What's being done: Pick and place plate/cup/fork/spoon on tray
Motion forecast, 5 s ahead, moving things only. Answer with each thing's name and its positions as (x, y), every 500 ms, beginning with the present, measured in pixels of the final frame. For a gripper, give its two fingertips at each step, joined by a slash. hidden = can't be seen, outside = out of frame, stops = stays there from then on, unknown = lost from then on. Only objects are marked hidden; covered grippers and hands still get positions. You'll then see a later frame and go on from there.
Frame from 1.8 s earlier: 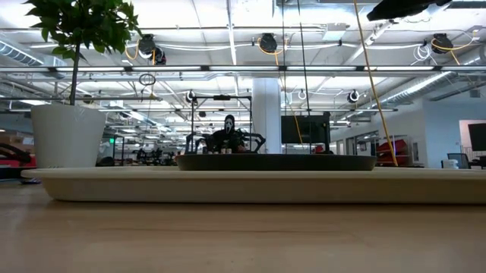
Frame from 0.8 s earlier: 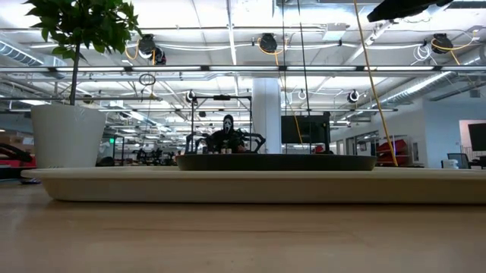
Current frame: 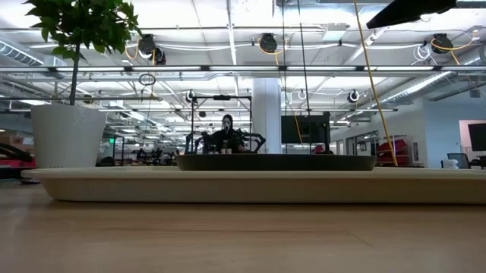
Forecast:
pink textured cup: hidden hidden (119, 80) (143, 100) (171, 124) (175, 136) (177, 142) stops
robot's left gripper: outside outside (80, 51)/(81, 51) (149, 84)/(150, 84) (152, 107)/(152, 107) (159, 111)/(159, 111) (160, 120)/(160, 120) (160, 120)/(162, 120) (161, 121)/(164, 120) (166, 121)/(168, 121) (164, 121)/(171, 121)

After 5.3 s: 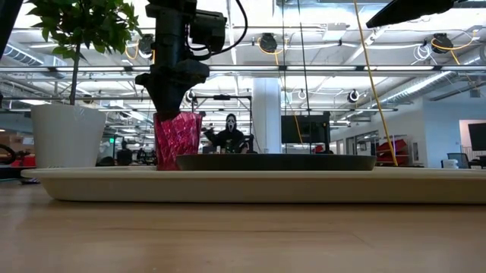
robot's left gripper: (164, 122)/(171, 121) (164, 122)/(171, 121) (173, 114)/(180, 112) (145, 95)/(150, 94) (127, 80)/(131, 77) (119, 67)/(121, 63) (47, 56)/(51, 52) outside (11, 144)/(28, 141) outside/(16, 156) outside/(3, 187)
robot's right gripper: (371, 19)/(367, 21) (371, 19)/(367, 21) (371, 19)/(367, 21) (374, 19)/(368, 23) (377, 24)/(371, 28) (385, 17)/(372, 28) (370, 10)/(361, 19) (365, 15)/(359, 23) (364, 22)/(359, 29) (367, 35)/(362, 42) (367, 36)/(362, 42)

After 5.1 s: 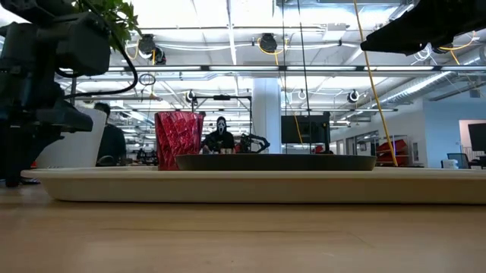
iridescent metal fork: (17, 181) (17, 181) (17, 181) (17, 181) (28, 168) (59, 136) (132, 81) (205, 25) (248, 5) (269, 7) (274, 6)
robot's left gripper: outside/(5, 191) outside/(4, 191) outside/(7, 191) outside/(9, 191) (3, 190)/(5, 190) (66, 138)/(67, 137) (174, 28)/(174, 26) outside outside outside outside
robot's right gripper: (367, 36)/(362, 42) (367, 36)/(362, 43) (367, 33)/(361, 38) (364, 35)/(360, 40) (363, 37)/(358, 41) (363, 37)/(358, 41) (362, 33)/(358, 38) (338, 8)/(338, 21) outside/(298, 8) (291, 1)/(296, 12) (285, 16)/(291, 26)

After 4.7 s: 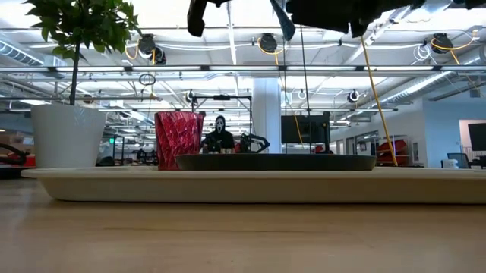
iridescent metal fork: (275, 5) (273, 7) (275, 14) (277, 20) (279, 26) (275, 41) (277, 47) (281, 47) (303, 62) (340, 86) (377, 110)
robot's left gripper: outside outside (266, 5)/(266, 4) (268, 1)/outside (269, 8)/(269, 7) (266, 22)/(266, 22) (267, 24)/(267, 24) (267, 25)/(267, 25) (268, 22)/(268, 22) (269, 21)/(272, 18) outside
robot's right gripper: (290, 8)/(295, 18) (277, 20)/(283, 32) (273, 43)/(280, 47) (274, 52)/(274, 52) (275, 53)/(276, 53) (272, 48)/(279, 52) (271, 50)/(280, 52) (277, 57)/(280, 58) (278, 57)/(279, 57) (302, 51)/(303, 51) (376, 119)/(377, 120)

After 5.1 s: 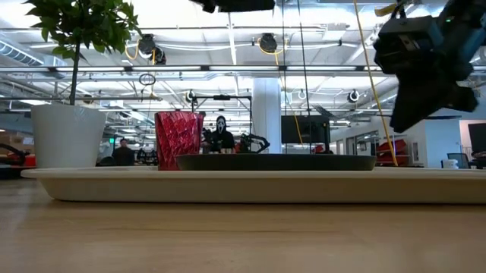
iridescent metal fork: (384, 115) (408, 136) (431, 156) (430, 169) stops
dark round plate: (276, 164) (276, 164) (276, 164) (276, 164) (276, 164) (276, 164) (276, 164) (276, 164) (269, 164) (260, 164) (256, 164)
robot's left gripper: (271, 5)/(273, 5) (267, 37)/(269, 38) (273, 34)/(274, 34) (272, 37)/(273, 38) (274, 35)/(275, 36) (275, 33)/(276, 33) (270, 44)/(271, 44) (268, 49)/(269, 50) stops
robot's right gripper: (389, 121)/(390, 122) (431, 139)/(433, 140) (455, 163)/(458, 164) (449, 163)/(460, 167) (451, 163)/(460, 166) (394, 121)/(397, 123) (375, 152)/(378, 153) (357, 156)/(359, 157) (350, 166)/(352, 168) (347, 160)/(348, 162) (335, 145)/(336, 146)

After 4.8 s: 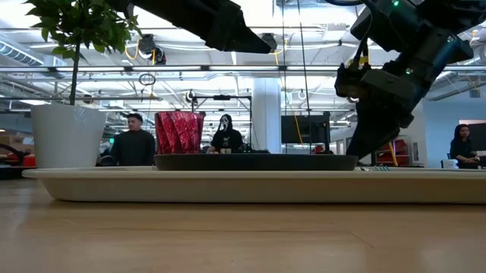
dark round plate: (256, 164) (256, 164) (256, 164) (253, 164) (248, 163) (243, 163) stops
robot's right gripper: (347, 158)/(348, 160) (325, 138)/(326, 139) (314, 153)/(314, 153) (306, 157)/(307, 157) (308, 158)/(308, 158) (317, 164)/(317, 164) (317, 158)/(316, 158) (365, 156)/(365, 156) (391, 156)/(388, 158) (406, 164)/(404, 165) (402, 171)/(399, 171)

